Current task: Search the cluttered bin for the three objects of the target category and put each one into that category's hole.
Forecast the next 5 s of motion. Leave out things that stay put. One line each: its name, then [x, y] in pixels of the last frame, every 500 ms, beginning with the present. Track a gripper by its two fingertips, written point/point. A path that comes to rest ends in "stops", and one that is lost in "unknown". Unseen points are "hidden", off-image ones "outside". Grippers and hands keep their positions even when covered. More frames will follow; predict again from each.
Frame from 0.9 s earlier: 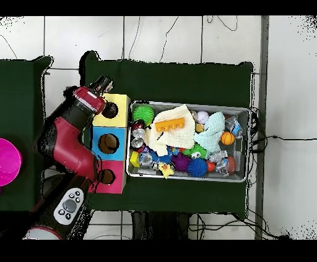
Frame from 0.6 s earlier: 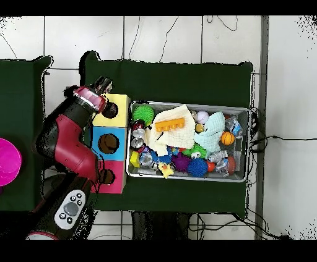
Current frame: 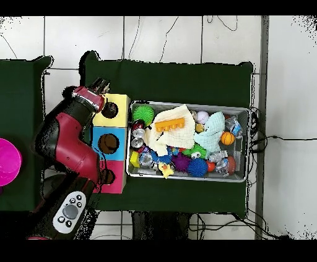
crushed silver can: [104, 88] [105, 87] [109, 86] [118, 87] [126, 91] [128, 98] [126, 103] [118, 106] stops
gripper: [106, 79]/[106, 79] [104, 79]/[104, 79] [108, 77]/[108, 77] [118, 76]/[118, 76] [125, 82]/[125, 82] [130, 89]/[130, 89] [127, 94]/[127, 94] [120, 97]/[120, 97] [119, 98]/[119, 98] [121, 99]/[121, 99] [121, 101]/[121, 101]

